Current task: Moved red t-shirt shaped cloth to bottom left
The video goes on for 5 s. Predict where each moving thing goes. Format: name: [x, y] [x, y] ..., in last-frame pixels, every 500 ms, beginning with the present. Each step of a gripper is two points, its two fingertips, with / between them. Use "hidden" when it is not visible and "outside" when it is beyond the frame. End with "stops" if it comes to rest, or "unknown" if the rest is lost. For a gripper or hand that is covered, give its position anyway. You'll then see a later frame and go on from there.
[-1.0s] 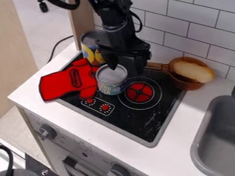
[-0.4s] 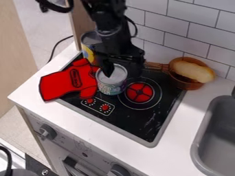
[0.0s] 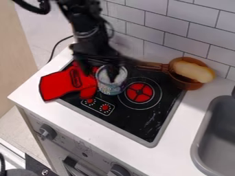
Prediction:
red t-shirt shaped cloth: [69, 81] [70, 81] [70, 81] [70, 81] [70, 80] [69, 78] [64, 76] [56, 83] [54, 89] [52, 95] [54, 96]
black robot gripper: [87, 75]/[112, 82] [74, 78]/[93, 83] [62, 81]/[74, 83] [60, 82]/[68, 83] [66, 81]/[72, 82] [67, 80]/[72, 81] [52, 77]/[57, 78] [33, 90]/[37, 91] [33, 94]/[37, 95] [33, 98]/[37, 99] [36, 90]/[40, 90]

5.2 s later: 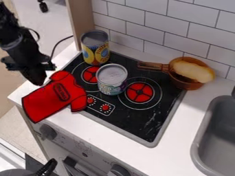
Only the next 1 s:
black robot gripper: [37, 85]/[42, 86] [60, 86]/[64, 87] [109, 98]/[113, 98]

